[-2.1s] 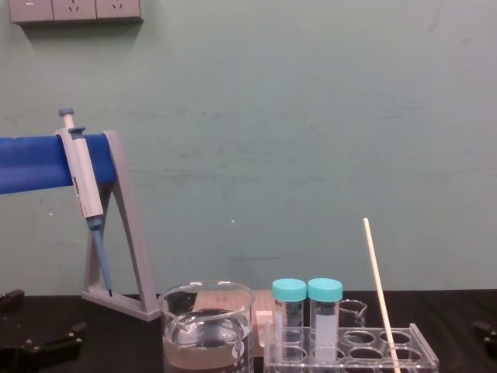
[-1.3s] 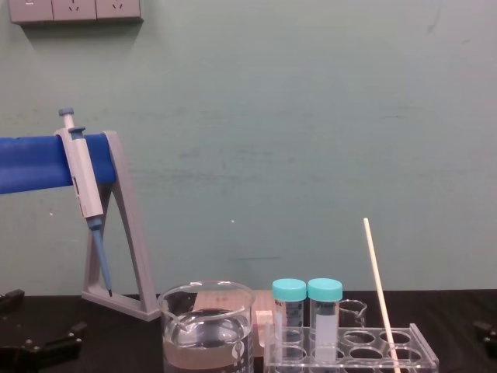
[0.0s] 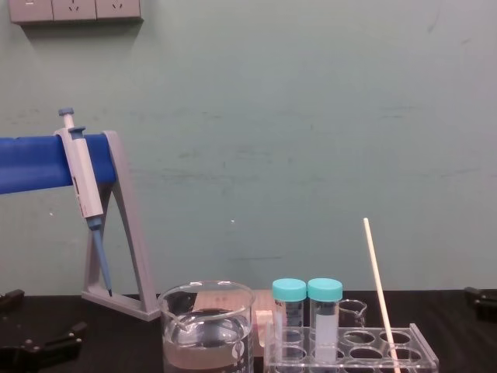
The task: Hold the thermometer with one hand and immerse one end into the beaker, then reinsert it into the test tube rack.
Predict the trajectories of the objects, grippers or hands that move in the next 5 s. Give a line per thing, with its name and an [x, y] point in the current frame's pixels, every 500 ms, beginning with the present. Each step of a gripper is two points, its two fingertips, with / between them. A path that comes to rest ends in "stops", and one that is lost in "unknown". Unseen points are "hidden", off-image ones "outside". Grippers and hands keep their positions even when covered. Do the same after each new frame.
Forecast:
right gripper: [467, 295]/[495, 323] [470, 301]/[495, 330] [469, 304]/[495, 333] [467, 298]/[495, 326] [465, 287]/[495, 313] [461, 285]/[495, 311] [424, 265]/[470, 284] [379, 245]/[424, 261] [352, 247]/[393, 266] [347, 258]/[388, 271] [349, 262]/[387, 274]

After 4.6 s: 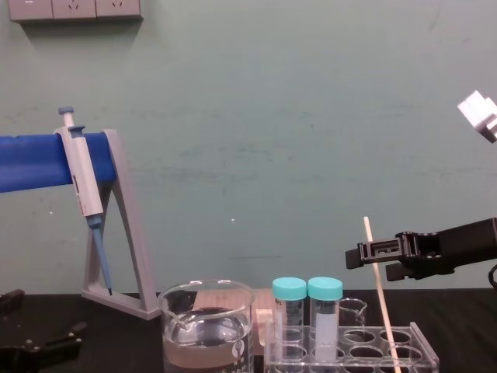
white thermometer rod: [384, 309] [384, 309] [384, 309] [386, 308] [387, 298] [389, 280] [392, 202] [340, 116] [251, 114] [213, 165] [204, 211]
right gripper: [348, 260]/[388, 273] [349, 262]/[386, 274] [352, 265]/[383, 275] [363, 267]/[373, 270] [368, 258]/[374, 260] [371, 239]/[377, 240] [377, 163]/[382, 161] [328, 77]/[333, 75] [235, 71]/[239, 70] [195, 123]/[199, 124] [186, 169]/[190, 171]

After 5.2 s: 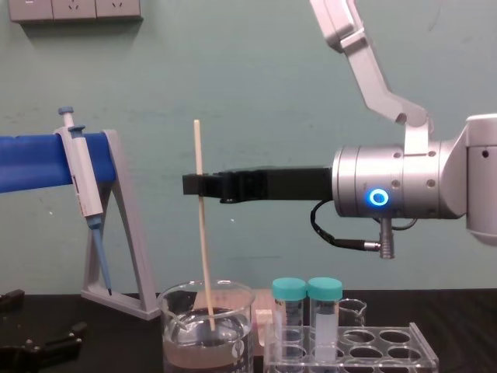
white thermometer rod: [203, 225] [194, 237] [195, 249] [194, 256] stops
right gripper: [184, 184]/[188, 186] [175, 194]/[179, 197] [176, 206]/[180, 208] [175, 213]/[179, 214] stops

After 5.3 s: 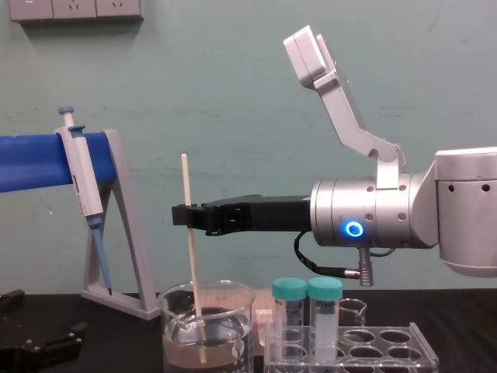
white thermometer rod: [193, 258] [193, 256] [198, 224] [247, 165] [320, 127] [399, 163] [405, 193] [393, 217] [393, 241] [391, 257] [384, 266]
right gripper: [174, 215]/[178, 217] [175, 213]/[179, 215] [182, 182]/[186, 184] [230, 125]/[235, 125] [302, 88]/[307, 87] [381, 123]/[386, 123] [390, 155]/[396, 156] [380, 178]/[386, 180] [379, 201]/[385, 203] [376, 218]/[382, 220] [370, 227]/[376, 230]

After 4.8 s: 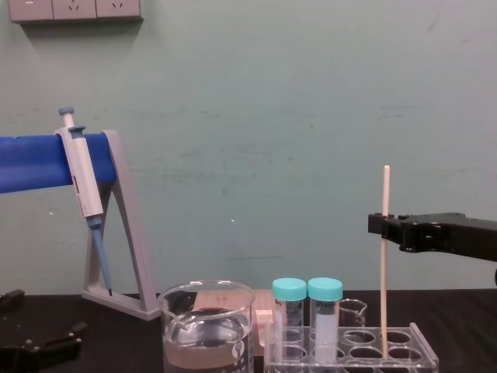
white thermometer rod: [384, 262] [385, 271] [385, 280] [385, 288] [385, 291] [383, 303] [382, 307] stops
right gripper: [370, 223]/[376, 225] [370, 232]/[376, 235] [371, 242]/[376, 244] [370, 249]/[376, 252] [368, 250]/[377, 252] [357, 252]/[383, 247] [374, 244]/[413, 240] [399, 235]/[451, 232] [426, 244]/[490, 245] [426, 252]/[491, 253] [427, 251]/[492, 253]

